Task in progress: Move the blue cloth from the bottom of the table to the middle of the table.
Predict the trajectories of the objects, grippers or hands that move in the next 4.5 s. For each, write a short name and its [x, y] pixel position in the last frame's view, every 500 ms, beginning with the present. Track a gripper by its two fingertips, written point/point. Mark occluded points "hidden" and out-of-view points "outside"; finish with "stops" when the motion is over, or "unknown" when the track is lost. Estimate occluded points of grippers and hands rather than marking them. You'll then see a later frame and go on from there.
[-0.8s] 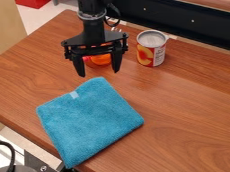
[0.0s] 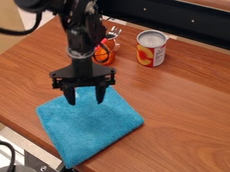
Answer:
blue cloth: [88, 119] [90, 118] [93, 116] [99, 113] [122, 104] [146, 103] [167, 102] [175, 102] stops
black robot gripper: [73, 105]/[100, 103] [79, 109]/[98, 108] [86, 114]/[97, 113] [96, 116]/[101, 116] [120, 107]/[125, 107] [143, 105]/[148, 105] [166, 105]/[171, 104] [173, 104]/[178, 104] [166, 103]/[184, 98] [158, 91]/[187, 81]

